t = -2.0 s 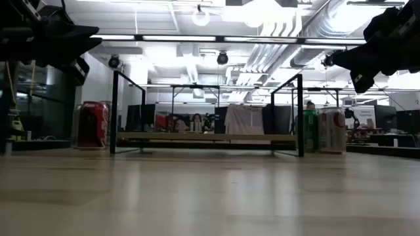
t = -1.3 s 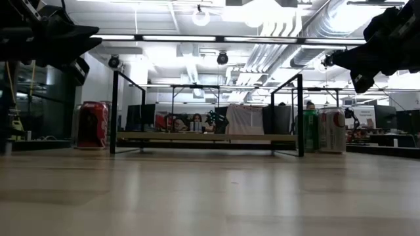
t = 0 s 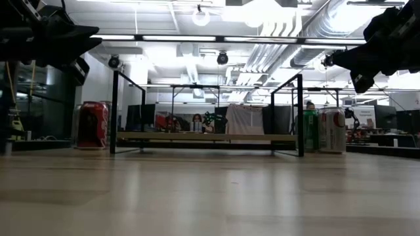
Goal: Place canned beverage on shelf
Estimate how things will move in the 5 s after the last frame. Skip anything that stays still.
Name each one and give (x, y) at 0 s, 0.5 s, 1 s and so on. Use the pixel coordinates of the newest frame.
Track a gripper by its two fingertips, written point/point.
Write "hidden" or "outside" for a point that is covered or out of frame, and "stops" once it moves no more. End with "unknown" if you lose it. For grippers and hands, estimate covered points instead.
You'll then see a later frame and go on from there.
robot's left gripper: (100, 34)/(100, 34) (100, 34)/(100, 34) (100, 34)/(100, 34) (100, 34)/(100, 34) (100, 34)/(100, 34) (100, 34)/(100, 34) (100, 34)/(100, 34) (100, 34)/(100, 34) (108, 33)/(107, 32) (113, 9)/outside (110, 31)/(127, 24)

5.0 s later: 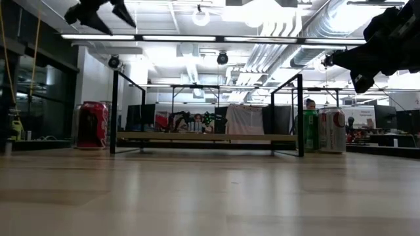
red Coca-Cola can: (93, 125) (93, 125) (93, 125) (93, 125) (93, 125) (94, 125) (93, 122) (95, 86) (121, 37) (149, 33) (156, 64)
robot's left gripper: (110, 31)/(127, 24) (82, 65)/(103, 66) (77, 88)/(98, 89) (78, 102)/(100, 102) (83, 102)/(105, 102) (83, 107)/(104, 107) (85, 105)/(99, 105) (82, 70)/(95, 68) (98, 14)/(106, 6) (158, 18)/(156, 10) (161, 66)/(158, 62)

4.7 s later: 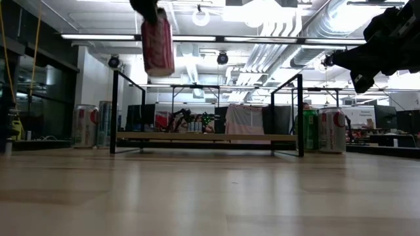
red Coca-Cola can: (157, 43) (155, 77) (153, 104) (154, 105) (154, 105) (154, 105) (151, 105) (146, 105) stops
robot's left gripper: (162, 32)/(157, 25) (158, 78)/(155, 75) (159, 84)/(154, 81) (164, 79)/(157, 76) (186, 50)/(184, 44) (178, 85)/(178, 85) (170, 91)/(170, 91) (168, 92)/(168, 92) (180, 76)/(180, 76) outside outside
robot's right gripper: (331, 63)/(331, 63) (331, 63)/(331, 63) (331, 63)/(331, 63) (331, 63)/(331, 63) (331, 63)/(331, 63) (331, 62)/(331, 63) (331, 63)/(331, 63) (331, 63)/(331, 63) (331, 63)/(331, 63) (331, 63)/(331, 63) (332, 16)/(332, 16)

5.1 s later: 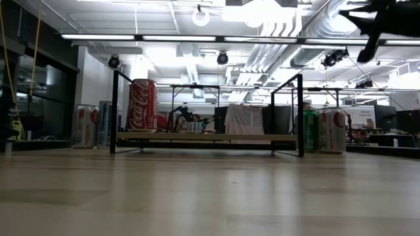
red Coca-Cola can: hidden hidden hidden hidden hidden hidden hidden (298, 78) (255, 21) (232, 0) (217, 0)
robot's right gripper: (338, 9)/(338, 9) (309, 26)/(315, 35) (304, 68)/(328, 72) (313, 102)/(337, 102) (315, 115)/(339, 115) (314, 122)/(337, 122) (314, 117)/(334, 117) (291, 62)/(306, 68) outside/(260, 16) outside outside

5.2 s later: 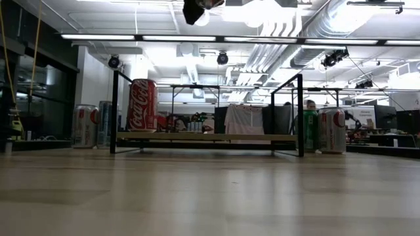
red Coca-Cola can: (213, 0) (207, 0) (195, 17) (204, 16) (206, 7) (211, 7) (222, 11) (192, 50) (171, 95) (173, 108) (176, 109)
robot's left gripper: outside outside (191, 26)/(193, 17) (202, 17)/(209, 11) (208, 3)/outside (208, 3)/outside outside outside outside stops
robot's right gripper: outside outside outside outside/(228, 0) outside/(218, 0) outside outside/(223, 2) (183, 36)/(192, 44) (162, 79)/(172, 85) (162, 91)/(172, 97) (163, 92)/(173, 97)

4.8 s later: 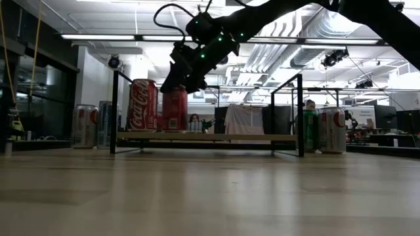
robot's right gripper: (162, 92)/(173, 97) (168, 81)/(178, 87) (171, 64)/(182, 76) (181, 77)/(194, 83) (182, 71)/(203, 79) (168, 82)/(191, 90) (165, 90)/(189, 98) (167, 98)/(187, 102) (171, 98)/(183, 100) (171, 91)/(174, 96) (174, 94)/(176, 98)

